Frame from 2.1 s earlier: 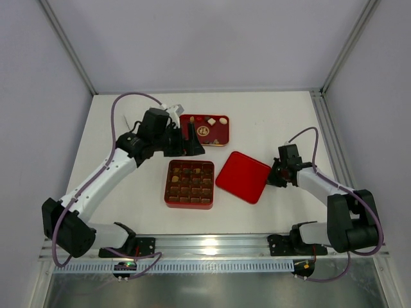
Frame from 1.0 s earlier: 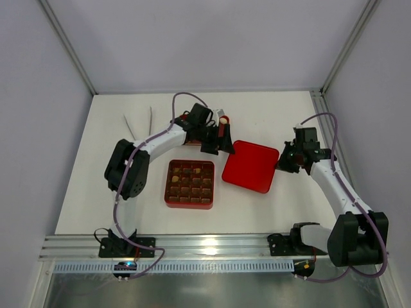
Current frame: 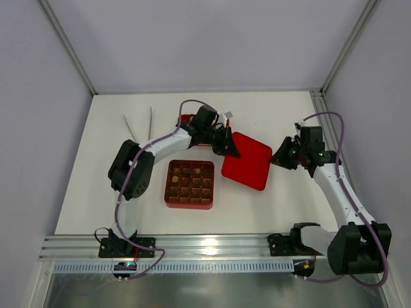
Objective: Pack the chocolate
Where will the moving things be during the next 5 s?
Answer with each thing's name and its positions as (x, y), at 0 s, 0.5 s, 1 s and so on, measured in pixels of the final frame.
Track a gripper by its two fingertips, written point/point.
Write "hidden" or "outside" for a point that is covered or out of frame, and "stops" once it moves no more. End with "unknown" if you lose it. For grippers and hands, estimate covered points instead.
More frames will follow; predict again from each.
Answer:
red square lid: (247, 161) (234, 140) (227, 138) (226, 142) (225, 145) (226, 147) (221, 143) (216, 153) (204, 161) (200, 166) (201, 169)
red chocolate box with compartments: (189, 184) (189, 184) (189, 184) (189, 184) (189, 184) (189, 184) (189, 184) (189, 184) (190, 184) (194, 184) (200, 184)
robot's left gripper: (239, 157)/(240, 156) (225, 138)/(225, 138) (219, 138)/(219, 137) (216, 142)/(217, 141) (215, 142)/(216, 141) (206, 138)/(216, 124) (167, 119)/(179, 106) (148, 156)/(154, 152) (153, 184)/(154, 183) (167, 186)/(167, 185) (173, 183)/(174, 182)
robot's right gripper: (270, 160)/(272, 161) (239, 161)/(257, 154) (224, 169)/(237, 153) (223, 160)/(229, 149) (225, 152)/(226, 150) (226, 153)/(226, 151) (223, 154)/(224, 153) (218, 150)/(219, 149) (208, 158)/(209, 159) (205, 162)/(206, 163) (206, 165)/(207, 165)

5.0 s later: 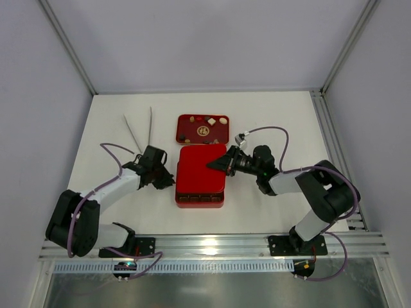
red square lid: (201, 169) (202, 174) (203, 179) (203, 181) (205, 181) (209, 182) (210, 183) stops
robot's left gripper: (172, 182)/(173, 181) (166, 178)/(168, 175) (165, 177)/(169, 174) (166, 177)/(169, 174) (166, 177)/(169, 174) (166, 177)/(169, 174) (167, 178)/(171, 175) (170, 181)/(175, 178) (172, 181)/(176, 177) (173, 181)/(177, 177) (176, 181)/(181, 178)
robot's right gripper: (206, 165)/(206, 166) (207, 170)/(207, 171) (207, 174)/(208, 175) (208, 176)/(208, 178) (211, 174)/(212, 177) (218, 177)/(220, 180) (223, 183)/(225, 185) (223, 181)/(227, 183) (224, 178)/(228, 181) (225, 178)/(232, 182) (225, 175)/(232, 179)

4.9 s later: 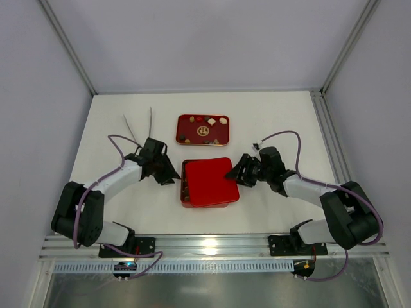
robot's left gripper: (175, 181)/(179, 177) (178, 181)/(182, 178) (177, 182)/(182, 179) (176, 177)/(182, 174) (177, 178)/(183, 175) (176, 177)/(182, 174) (169, 174)/(174, 171) (171, 177)/(174, 175) (176, 179)/(178, 178) stops
robot's right gripper: (225, 176)/(232, 180) (225, 172)/(232, 177) (224, 170)/(231, 175) (221, 169)/(231, 175) (218, 171)/(229, 177) (216, 170)/(228, 177) (216, 171)/(229, 177) (216, 170)/(230, 175) (219, 169)/(231, 172) (216, 170)/(228, 171) (216, 170)/(228, 171)

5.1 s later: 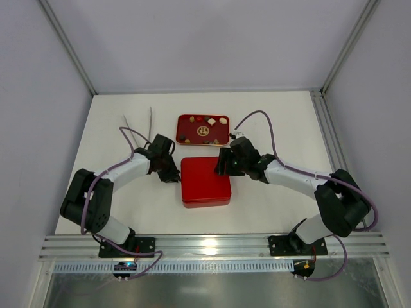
robot's left gripper: (179, 180)/(180, 179) (180, 181)/(181, 180) (178, 181)/(180, 180) (170, 178)/(175, 175) (164, 179)/(179, 171) (172, 185)/(188, 177) (178, 189)/(192, 183) (185, 191)/(196, 185) (186, 190)/(195, 186) (188, 185)/(197, 182) (190, 175)/(198, 173)
robot's right gripper: (215, 171)/(228, 171) (216, 174)/(229, 173) (217, 176)/(230, 174) (220, 175)/(234, 173) (221, 179)/(235, 179) (221, 187)/(235, 189) (221, 188)/(235, 192) (221, 189)/(233, 194) (222, 187)/(232, 190) (224, 185)/(233, 189) (225, 191)/(234, 194)

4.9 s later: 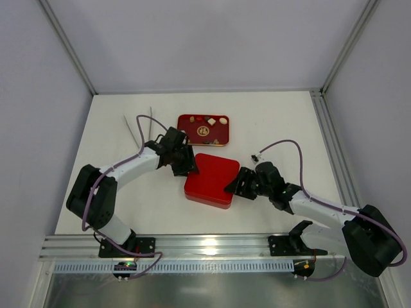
red square lid: (212, 179) (213, 182) (213, 182) (213, 182) (213, 182) (215, 185) (212, 187) (209, 187) (210, 185) stops
red chocolate box with compartments: (212, 182) (213, 184) (213, 184) (213, 184) (213, 184) (215, 188) (212, 189) (209, 190) (210, 188) stops
robot's left gripper: (190, 175)/(198, 173) (185, 177)/(196, 174) (176, 176)/(188, 173) (184, 208)/(190, 207) (194, 213)/(196, 212) (195, 209)/(195, 209) (186, 197)/(186, 197) (183, 194)/(183, 194) (183, 180)/(183, 180) (177, 175)/(183, 172) (180, 184)/(189, 179)
robot's right gripper: (225, 189)/(233, 192) (229, 190)/(242, 193) (232, 156)/(247, 159) (227, 146)/(237, 146) (223, 158)/(233, 157) (222, 165)/(232, 164) (227, 173)/(237, 172) (229, 175)/(241, 174) (234, 175)/(246, 176) (240, 169)/(252, 174) (233, 173)/(241, 177)

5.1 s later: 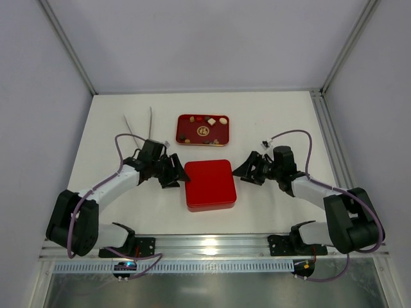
red square lid: (210, 184) (210, 184) (210, 184) (209, 184) (209, 184) (210, 184) (210, 184) (211, 184) (213, 182) (216, 178) (218, 175)
red chocolate box with compartments: (210, 186) (210, 186) (210, 186) (209, 186) (209, 186) (210, 187) (210, 187) (211, 186) (213, 184) (216, 181) (218, 178)
robot's left gripper: (180, 184)/(189, 179) (184, 183)/(192, 179) (185, 183)/(192, 178) (185, 183)/(192, 178) (185, 183)/(192, 179) (185, 184)/(193, 179) (185, 186)/(195, 180) (186, 185)/(193, 181) (190, 184)/(196, 180) (194, 183)/(200, 179) (195, 184)/(200, 180)
robot's right gripper: (233, 173)/(241, 177) (228, 174)/(235, 178) (227, 177)/(233, 180) (228, 177)/(232, 180) (228, 177)/(233, 181) (228, 177)/(233, 181) (226, 175)/(234, 181) (226, 179)/(236, 184) (225, 181)/(237, 184) (226, 174)/(239, 176) (224, 165)/(236, 166)

